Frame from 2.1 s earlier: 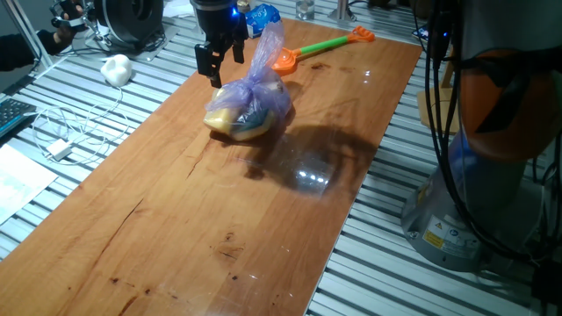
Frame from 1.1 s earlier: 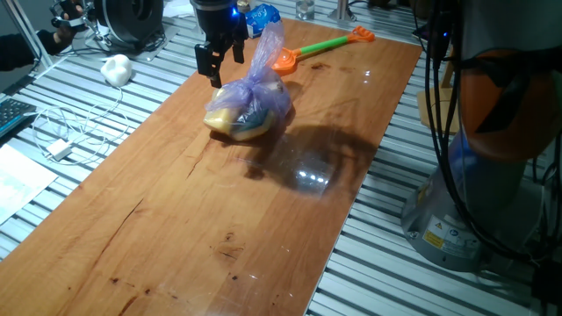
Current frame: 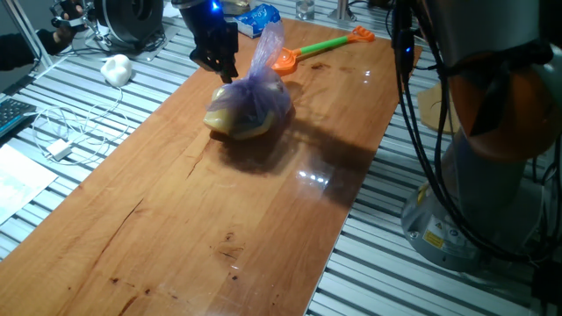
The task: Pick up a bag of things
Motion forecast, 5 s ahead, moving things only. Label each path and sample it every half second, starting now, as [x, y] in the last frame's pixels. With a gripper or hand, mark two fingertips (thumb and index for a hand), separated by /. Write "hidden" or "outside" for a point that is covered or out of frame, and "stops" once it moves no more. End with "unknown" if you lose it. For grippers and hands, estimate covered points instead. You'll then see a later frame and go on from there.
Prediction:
hand on the left: [67, 17]/[80, 8] [67, 17]/[80, 8] [68, 16]/[81, 7] [68, 16]/[81, 7] [68, 16]/[81, 7] [61, 11]/[75, 3] [54, 10]/[66, 2] [46, 11]/[55, 3] stops
gripper: [228, 82]/[234, 76] [231, 79]/[231, 79] [233, 77]/[233, 77] [233, 77]/[233, 77] [233, 77]/[233, 77] [231, 72]/[231, 72] [227, 71]/[227, 71] [217, 65]/[217, 65] [217, 65]/[217, 65] [217, 65]/[217, 65] [219, 68]/[226, 61]

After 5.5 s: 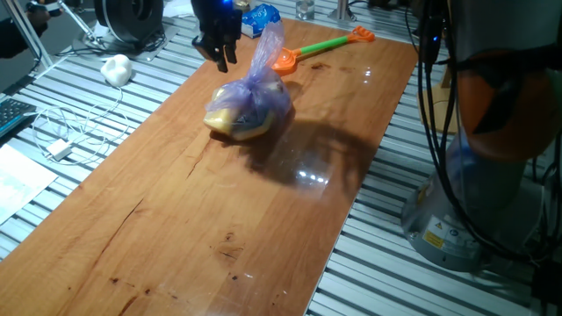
purple plastic bag of sponges: [251, 100] [251, 100] [251, 100] [251, 100] [251, 100] [251, 100] [251, 100] [251, 100] [248, 103] [244, 107] [239, 111]
orange and green toy shovel: [314, 49] [314, 49] [314, 49] [314, 49] [314, 49] [312, 51] [308, 53] [304, 56] [299, 60] [292, 65] [285, 71]
hand on the right: outside outside outside outside outside outside outside [331, 6]/[324, 11] [326, 13]/[318, 19] [318, 25]/[307, 31] [310, 37]/[297, 43]

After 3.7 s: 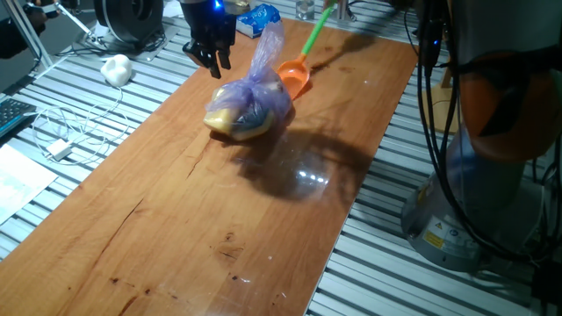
purple plastic bag of sponges: [251, 100] [246, 104] [242, 108] [237, 112] [234, 115] [231, 116] [232, 113] [234, 111] [234, 111] [234, 113] [244, 106]
orange and green toy shovel: [303, 56] [296, 62] [289, 67] [283, 73] [282, 74] [282, 75] [279, 48] [286, 7] [290, 6] [278, 34] [276, 44]
hand on the right: [331, 6]/[324, 11] [323, 18]/[314, 24] [315, 30]/[303, 36] [306, 42]/[292, 48] [306, 41]/[293, 47] [308, 42]/[295, 47] [313, 35]/[300, 31] [313, 21]/[301, 10] [312, 24]/[300, 16] [308, 34]/[296, 28] [306, 22]/[295, 19]

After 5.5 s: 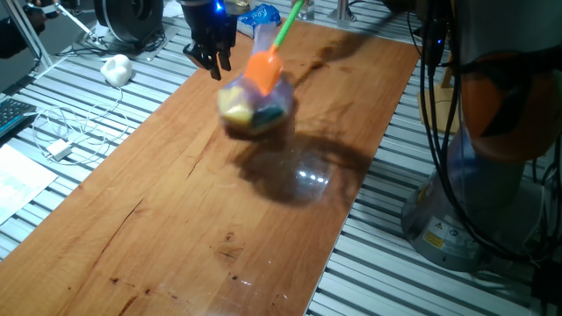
purple plastic bag of sponges: [256, 97] [263, 91] [315, 87] [336, 78] [342, 74] [331, 66] [308, 59] [284, 53] [263, 55] [255, 90] [246, 126]
orange and green toy shovel: [276, 47] [255, 48] [297, 68] [315, 57] [352, 32] [367, 58] [351, 44] [336, 31] [318, 26] [294, 54] [270, 83]
hand on the right: [305, 4]/[295, 5] [302, 9]/[290, 8] [318, 18]/[309, 18] [332, 6]/[324, 7] outside [375, 4]/[368, 4] [369, 9]/[364, 12] [363, 14]/[360, 19] [354, 22]/[353, 30] [330, 43]/[331, 52] [306, 65]/[309, 74]
gripper: [217, 77]/[226, 69] [217, 77]/[226, 69] [220, 69]/[228, 61] [229, 56]/[236, 48] [246, 38]/[251, 31] [267, 32]/[271, 25] [261, 33]/[265, 26] [237, 34]/[242, 26] [229, 45]/[236, 36] [237, 42]/[242, 35] [227, 46]/[232, 39]

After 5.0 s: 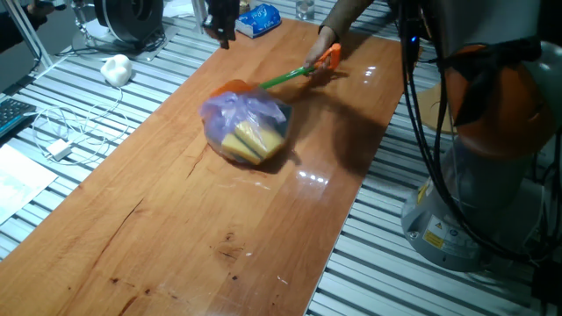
purple plastic bag of sponges: [246, 126] [268, 137] [290, 148] [302, 150] [298, 140] [283, 116] [269, 92] [272, 96] [291, 112] [307, 124] [307, 121]
orange and green toy shovel: [270, 83] [283, 86] [296, 90] [314, 79] [325, 94] [318, 83] [305, 43] [296, 26] [305, 56] [322, 76] [359, 84]
hand on the left: [49, 6]/[58, 1] [51, 8]/[60, 2] [52, 11]/[62, 3] [54, 12]/[65, 4] [57, 12]/[67, 3] [56, 11]/[66, 3] [56, 12]/[66, 3] [60, 10]/[71, 2] [63, 9]/[74, 2] stops
hand on the right: [306, 65]/[309, 74] [315, 65]/[312, 71] [323, 65]/[316, 68] [337, 50]/[328, 49] [349, 56]/[341, 56] [346, 46]/[336, 48] [334, 20]/[322, 21] [326, 25]/[319, 22] [337, 42]/[336, 45] [351, 56]/[356, 63] [372, 59]/[371, 64]
gripper: [227, 46]/[232, 39] [223, 62]/[231, 55] [222, 82]/[230, 74] [220, 98]/[229, 90] [226, 102]/[240, 89] [227, 99]/[240, 87] [224, 82]/[236, 69] [235, 75]/[246, 62] [246, 67]/[255, 55] [249, 64]/[258, 53] [249, 72]/[259, 61]

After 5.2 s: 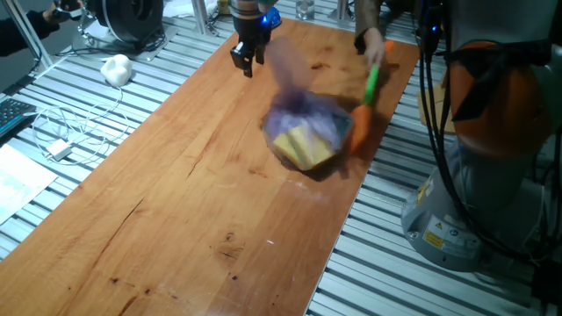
purple plastic bag of sponges: [306, 121] [233, 115] [212, 111] [215, 116] [218, 121] [232, 133] [246, 145] [251, 149] stops
orange and green toy shovel: [368, 103] [304, 94] [292, 84] [274, 80] [256, 75] [275, 65] [294, 54] [327, 41] [337, 37] [326, 45] [326, 47]
hand on the left: [67, 11]/[77, 3] [62, 12]/[75, 3] [54, 12]/[65, 4] [52, 12]/[63, 4] [51, 12]/[61, 4] [51, 12]/[62, 4] [51, 12]/[63, 4] [53, 13]/[64, 4] [54, 14]/[66, 4] stops
hand on the right: [377, 64]/[369, 67] [332, 65]/[324, 68] [325, 58]/[317, 58] [306, 59]/[304, 63] [286, 60]/[291, 68] [307, 46]/[311, 54] [328, 32]/[332, 40] [352, 15]/[349, 20] [361, 10]/[353, 12] [354, 22]/[345, 24] [354, 25]/[343, 26]
gripper: [248, 75]/[259, 64] [244, 78]/[255, 67] [219, 78]/[237, 62] [207, 80]/[227, 64] [200, 84]/[221, 69] [213, 82]/[232, 68] [210, 83]/[230, 68] [203, 91]/[225, 76] [206, 111]/[229, 95] [213, 119]/[235, 102] [220, 124]/[242, 108]

